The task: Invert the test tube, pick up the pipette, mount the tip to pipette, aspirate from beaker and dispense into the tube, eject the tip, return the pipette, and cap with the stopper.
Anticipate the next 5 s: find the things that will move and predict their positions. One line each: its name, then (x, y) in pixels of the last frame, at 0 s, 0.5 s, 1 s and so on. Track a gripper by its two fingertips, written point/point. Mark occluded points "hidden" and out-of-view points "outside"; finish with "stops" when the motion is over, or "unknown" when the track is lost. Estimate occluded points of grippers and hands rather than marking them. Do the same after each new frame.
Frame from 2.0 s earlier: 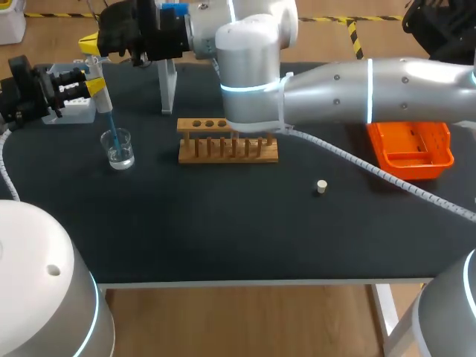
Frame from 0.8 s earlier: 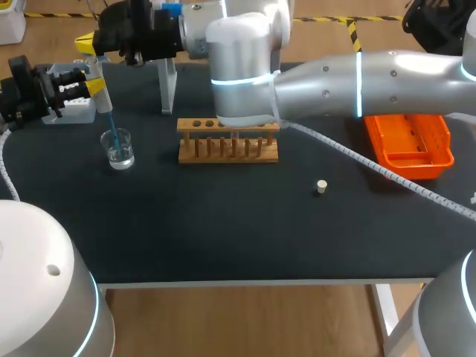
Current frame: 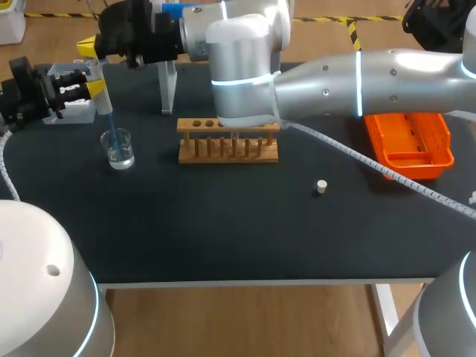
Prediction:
robot's right gripper: (76, 49)/(76, 49) (79, 56)/(79, 56) (80, 59)/(80, 59) (74, 43)/(74, 43) (89, 39)/(91, 25) (139, 50)/(139, 18) (207, 60)/(204, 28) (257, 75)/(250, 45) (258, 95)/(251, 67) (253, 107)/(246, 79) (244, 114)/(240, 88)

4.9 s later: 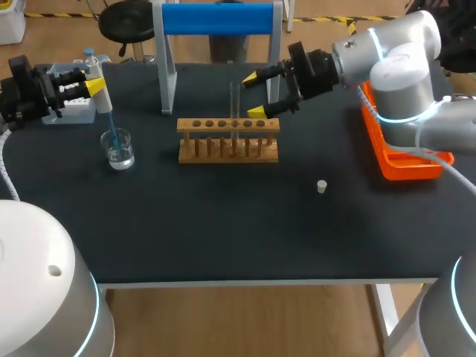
white pipette with blue tip: (102, 97) (102, 97) (102, 97) (102, 97) (102, 97) (102, 97) (102, 97) (102, 97) (102, 97) (102, 92) (105, 75)
robot's left gripper: (101, 72)/(103, 78) (101, 72)/(103, 78) (101, 72)/(103, 78) (101, 72)/(103, 78) (101, 72)/(103, 78) (101, 72)/(103, 78) (101, 72)/(103, 78) (101, 72)/(103, 78) (101, 72)/(103, 78) (101, 68)/(103, 75) (102, 50)/(105, 57)
robot's right gripper: (246, 114)/(241, 88) (235, 115)/(233, 89) (229, 117)/(228, 91) (225, 119)/(225, 92) (224, 119)/(224, 92) stops

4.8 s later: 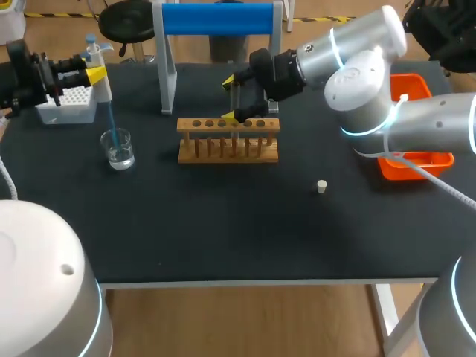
white pipette with blue tip: (102, 85) (109, 59) (122, 38) (144, 23) (164, 12) (183, 4) (201, 2) (221, 1) (231, 1) (237, 1) (237, 1)
robot's left gripper: (102, 59)/(105, 66) (106, 31)/(109, 39) (122, 5)/(126, 13) outside outside outside outside outside outside stops

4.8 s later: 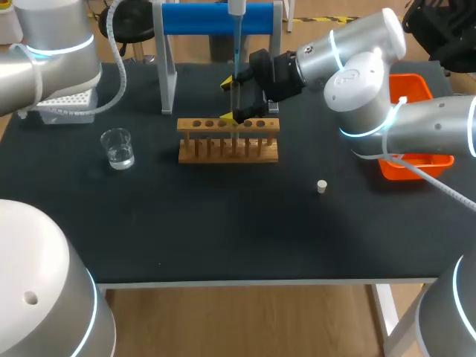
white pipette with blue tip: (237, 1) (237, 1) (237, 1) (236, 3) (234, 6) (233, 9) (233, 11) (232, 12) (230, 11) stops

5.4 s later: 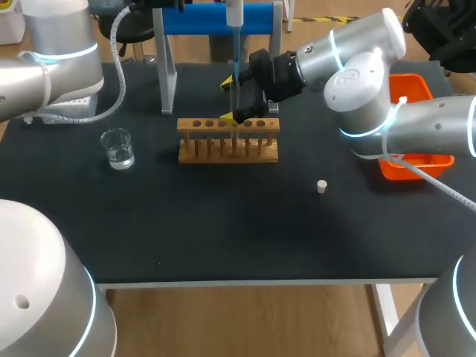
white pipette with blue tip: (234, 9) (235, 12) (231, 14) (231, 15) (233, 17) (234, 18) (235, 20) (236, 22) (237, 24) (238, 25) (238, 28)
robot's left gripper: outside outside outside outside outside outside outside outside/(244, 0) outside/(245, 3) outside/(246, 4) outside/(246, 7)

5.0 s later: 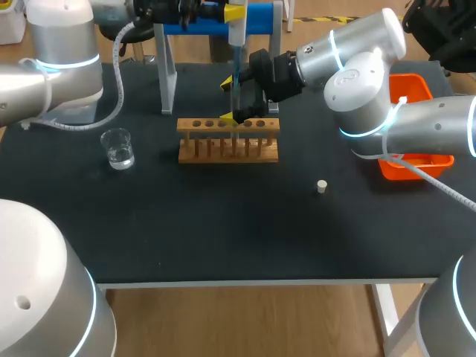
white pipette with blue tip: (238, 28) (238, 30) (239, 32) (241, 33) (239, 35) (239, 37) (240, 38) stops
robot's left gripper: outside/(246, 7) (247, 1)/(246, 9) (248, 4)/(247, 12) (251, 6)/(249, 13) (249, 8)/(248, 16) (249, 10)/(247, 17) (249, 11)/(248, 19) stops

